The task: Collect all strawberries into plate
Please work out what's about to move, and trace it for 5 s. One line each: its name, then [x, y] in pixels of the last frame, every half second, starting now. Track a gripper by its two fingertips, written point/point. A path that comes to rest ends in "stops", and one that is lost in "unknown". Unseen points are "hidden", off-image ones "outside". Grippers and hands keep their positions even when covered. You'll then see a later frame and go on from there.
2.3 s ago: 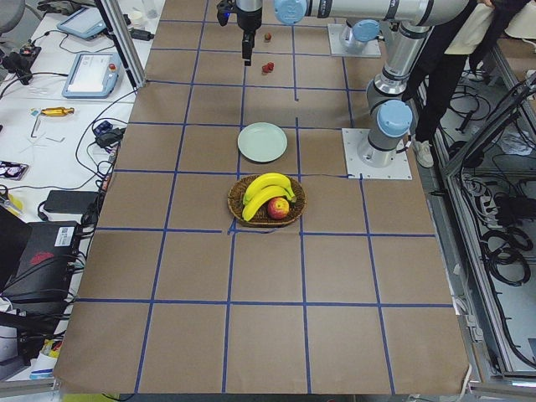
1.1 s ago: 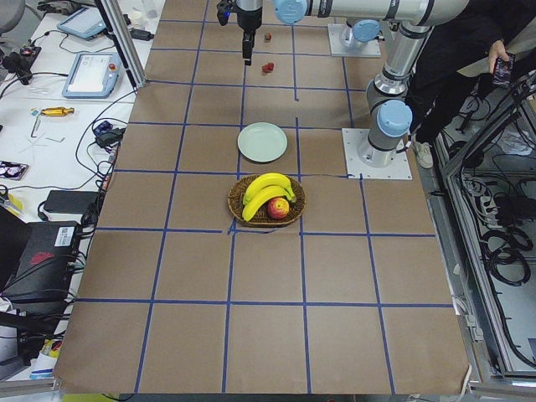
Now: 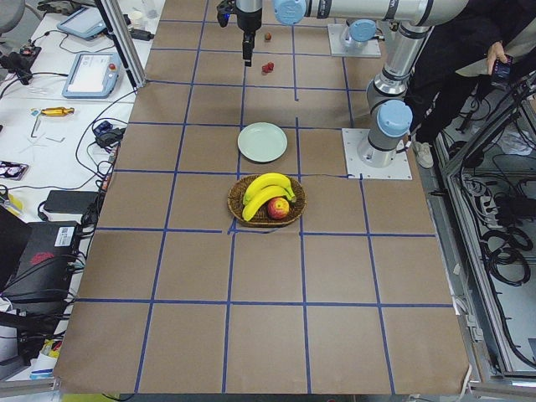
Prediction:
robot's right gripper: outside [256, 13]/[257, 3] [263, 34]/[264, 24] [269, 39]/[269, 28] [270, 41]/[271, 31] [271, 42]/[272, 32] [271, 42]/[271, 35] [269, 42]/[270, 35] [269, 41]/[269, 37] [262, 39]/[262, 35] [253, 47]/[254, 43]

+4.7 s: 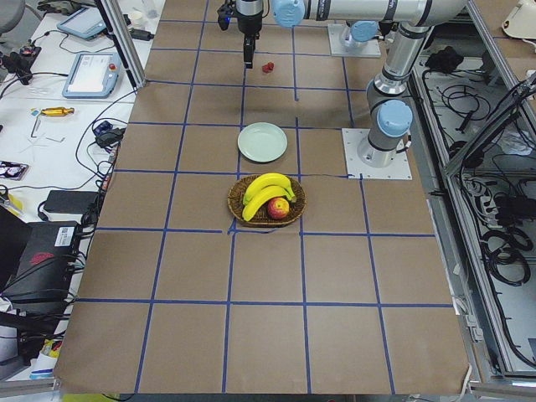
red strawberry: hidden hidden [248, 75] [252, 84] [258, 95] stops
robot's right gripper: [258, 40]/[258, 36] [251, 52]/[252, 48] [246, 72]/[247, 68] [256, 91]/[256, 87] [259, 99]/[260, 95] [257, 94]/[259, 83] [251, 72]/[253, 59] [261, 64]/[261, 52] [269, 70]/[267, 59] [274, 73]/[269, 62] [274, 75]/[269, 64]

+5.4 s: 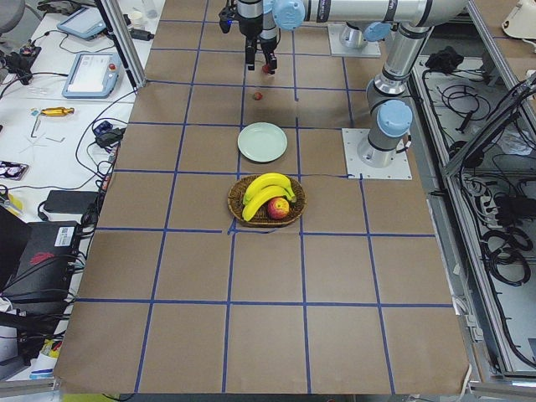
red strawberry: [271, 66] [271, 68] [270, 66] [267, 66] [263, 76] [259, 86] [257, 96] [256, 105] stops
robot's right gripper: [273, 75]/[269, 66] [273, 74]/[271, 69] [272, 74]/[270, 69] [268, 71]/[267, 66] [264, 78]/[264, 74] [258, 91]/[259, 86] [257, 105]/[258, 99] [257, 109]/[259, 102] [253, 105]/[256, 94] [255, 87]/[258, 73] [261, 69]/[262, 57]

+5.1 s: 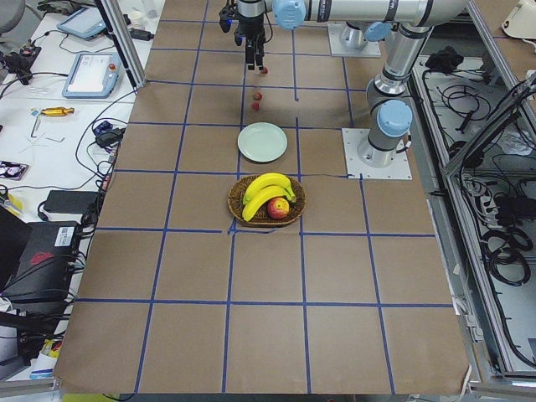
red strawberry: [264, 70] [264, 70] [264, 70] [267, 77] [271, 87] [275, 96] [278, 102] stops
robot's right gripper: [262, 70]/[263, 58] [264, 76]/[264, 64] [267, 76]/[267, 70] [263, 73]/[263, 69] [262, 81]/[262, 77] [276, 99]/[276, 95] [281, 106]/[281, 102] [281, 107]/[281, 101] [278, 102]/[279, 90] [263, 65]/[266, 53] [252, 15]/[256, 3]

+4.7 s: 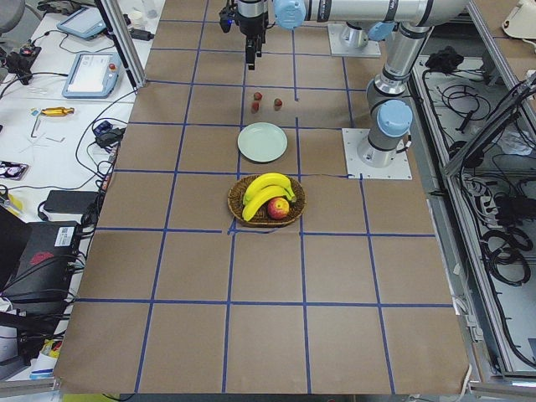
robot's left gripper: [252, 71]/[254, 54] [253, 72]/[254, 55] [254, 72]/[256, 56] [254, 72]/[256, 56] [254, 72]/[256, 56] [254, 72]/[256, 56] [253, 76]/[256, 60] [251, 91]/[254, 76] [250, 93]/[252, 76] [252, 102]/[253, 88] [251, 111]/[251, 99]
robot's right gripper: [258, 47]/[261, 35] outside outside outside outside stops

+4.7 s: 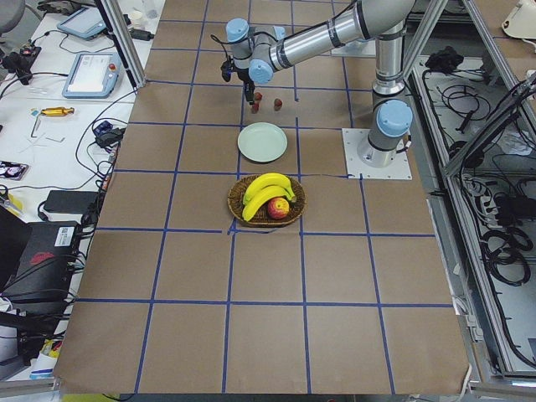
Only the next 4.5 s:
red strawberry: [255, 106] [255, 106] [255, 106] [255, 107] [256, 108] [257, 109] [258, 116] [259, 135] [260, 143] [260, 145]
robot's left gripper: [252, 106]/[252, 92] [251, 113]/[251, 100] [255, 112]/[255, 100] [257, 113]/[257, 104] [256, 112]/[256, 107] [255, 108]/[255, 103] [260, 119]/[260, 113] [261, 140]/[261, 134] [260, 148]/[261, 139] [248, 134]/[252, 119]

